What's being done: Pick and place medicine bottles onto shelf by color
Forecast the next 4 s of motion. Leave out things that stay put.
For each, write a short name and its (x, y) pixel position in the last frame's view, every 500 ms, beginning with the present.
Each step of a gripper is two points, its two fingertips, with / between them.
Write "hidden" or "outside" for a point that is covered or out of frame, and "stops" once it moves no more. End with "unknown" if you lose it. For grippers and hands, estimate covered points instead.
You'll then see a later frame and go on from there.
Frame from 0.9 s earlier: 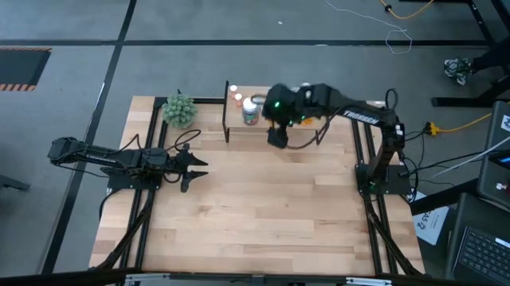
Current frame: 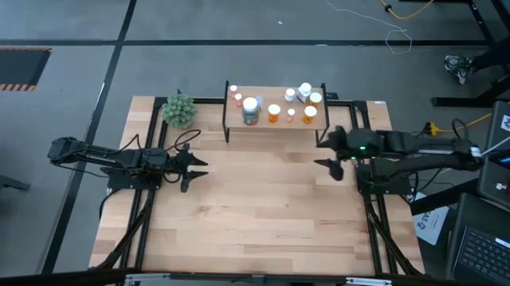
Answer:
robot's right gripper: (313, 162)/(315, 148) (320, 163)/(320, 149) (326, 163)/(325, 148) (320, 169)/(319, 154) stops

